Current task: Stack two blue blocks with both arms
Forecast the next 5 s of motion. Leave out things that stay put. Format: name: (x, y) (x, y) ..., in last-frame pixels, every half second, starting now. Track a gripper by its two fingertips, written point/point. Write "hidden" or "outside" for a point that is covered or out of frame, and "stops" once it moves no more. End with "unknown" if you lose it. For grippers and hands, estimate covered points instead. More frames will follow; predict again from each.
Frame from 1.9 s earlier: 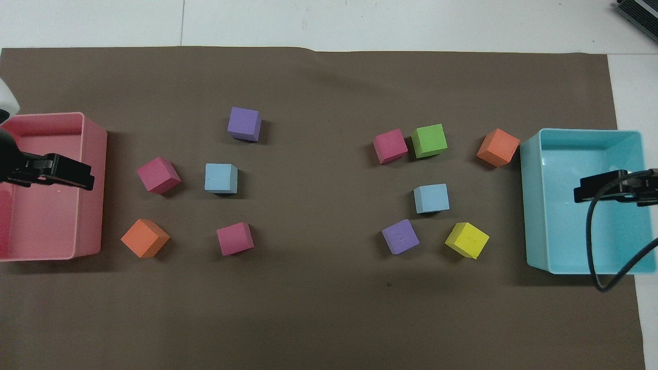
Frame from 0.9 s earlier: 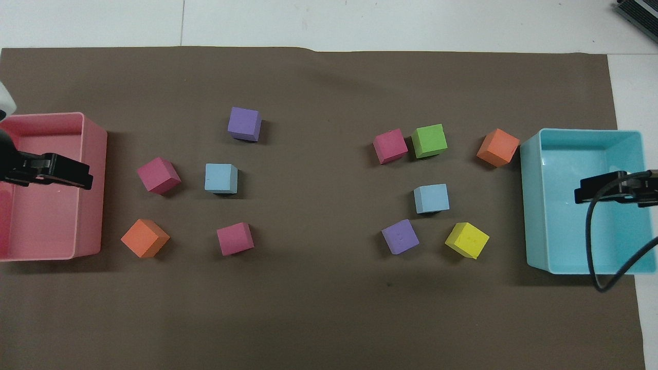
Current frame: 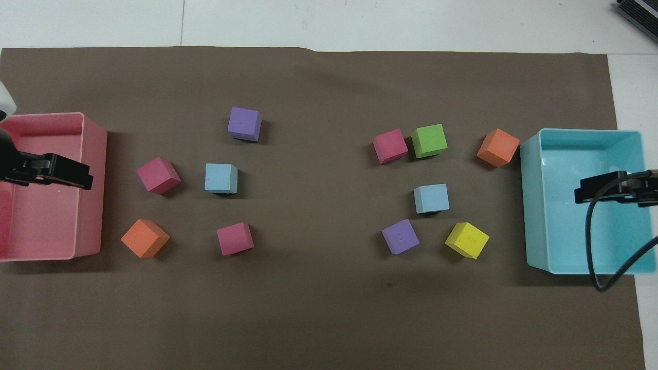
robot's right gripper: (640, 199)/(581, 195) (645, 198)/(585, 195) (645, 198)/(584, 195) (644, 198)/(584, 195) (646, 202)/(586, 197) (651, 202)/(591, 197) (629, 195)/(572, 191) (555, 188)/(506, 184) (518, 187)/(473, 183) (491, 180)/(450, 177) (457, 180)/(419, 180)

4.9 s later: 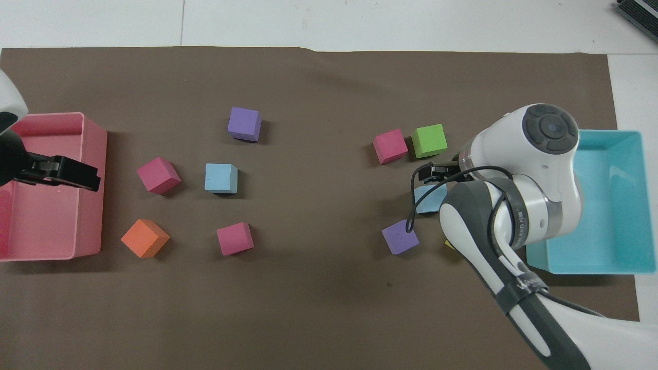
light blue block: (431, 198) (431, 198) (431, 198) (430, 199) (429, 199) (429, 199) (429, 197) (427, 184) (401, 174) (374, 174) hidden
robot's right gripper: (465, 178)/(427, 178) (450, 188)/(414, 191) (449, 193)/(414, 197) (443, 199)/(409, 203) (443, 200)/(409, 204) (444, 203)/(410, 207) (438, 203)/(415, 205) (439, 187)/(416, 189) (412, 178)/(388, 179) (359, 182)/(335, 183) (333, 194)/(310, 194)

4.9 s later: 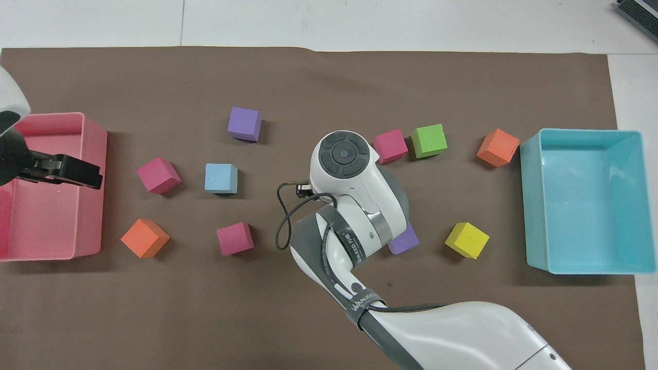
robot's left gripper: (92, 180)/(33, 175) (92, 180)/(33, 175) (92, 180)/(33, 175) (92, 180)/(33, 175) (92, 180)/(33, 175) (92, 180)/(33, 175) (100, 181)/(41, 175) (102, 178)/(43, 172) (107, 175)/(48, 168) (107, 175)/(47, 169) (66, 175)/(5, 175)
robot's right gripper: (340, 192)/(317, 193) (327, 194)/(304, 195) (328, 199)/(306, 200) (329, 202)/(308, 203) (332, 202)/(305, 203) (335, 201)/(300, 202) (331, 194)/(294, 195) (340, 181)/(300, 180) (402, 175)/(357, 170) (421, 185)/(383, 178) (385, 196)/(356, 179)

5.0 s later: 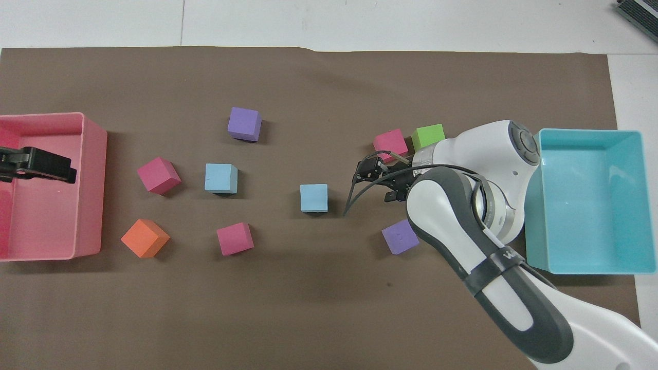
robot's left gripper: (66, 175)/(5, 175) (53, 237)/outside (52, 237)/outside (57, 235)/outside (102, 185)/(42, 181) (145, 160)/(93, 159) (206, 170)/(164, 169) (234, 167)/(197, 166) (233, 173)/(196, 172) (233, 176)/(198, 176) (228, 176)/(206, 176)
robot's right gripper: (386, 196)/(356, 179) (370, 197)/(347, 174) (361, 195)/(348, 182) (350, 193)/(349, 193) (345, 200)/(345, 200) stops

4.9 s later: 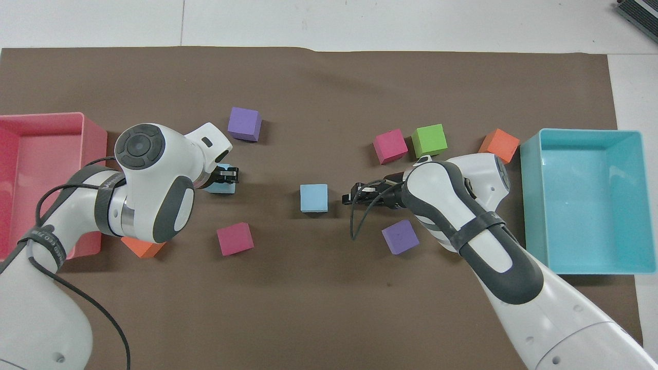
light blue block: (219, 178) (220, 174) (269, 175) (305, 189) (313, 195) stops
robot's left gripper: (228, 176)/(206, 176) (229, 172)/(207, 172) (279, 171)/(256, 173) (312, 186)/(289, 187) (321, 193)/(298, 194) (322, 194)/(299, 195) (322, 191)/(299, 192) stops

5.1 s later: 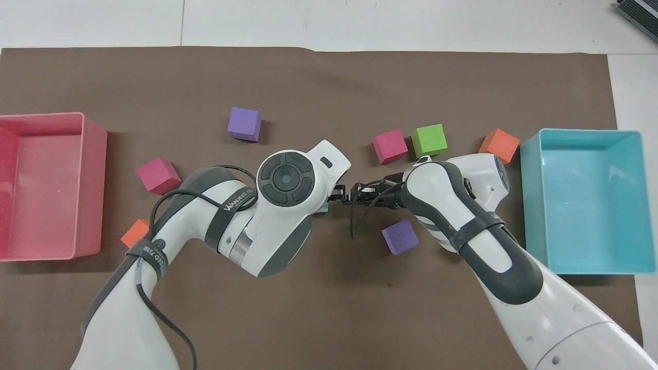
robot's left gripper: (329, 192)/(293, 193) (321, 187)/(279, 189) (234, 185)/(185, 184) (141, 172)/(86, 165) (92, 171)/(31, 167) (85, 175)/(24, 171) (77, 176)/(16, 172) (74, 176)/(14, 173) stops
robot's right gripper: (344, 200)/(343, 200) (344, 200)/(344, 200) (350, 193)/(350, 193) (363, 186)/(354, 182) (412, 175)/(381, 173) (457, 160)/(420, 166) (507, 150)/(465, 157) (576, 155)/(525, 162) (633, 172)/(575, 177) (650, 188)/(591, 193) (655, 195)/(595, 199)

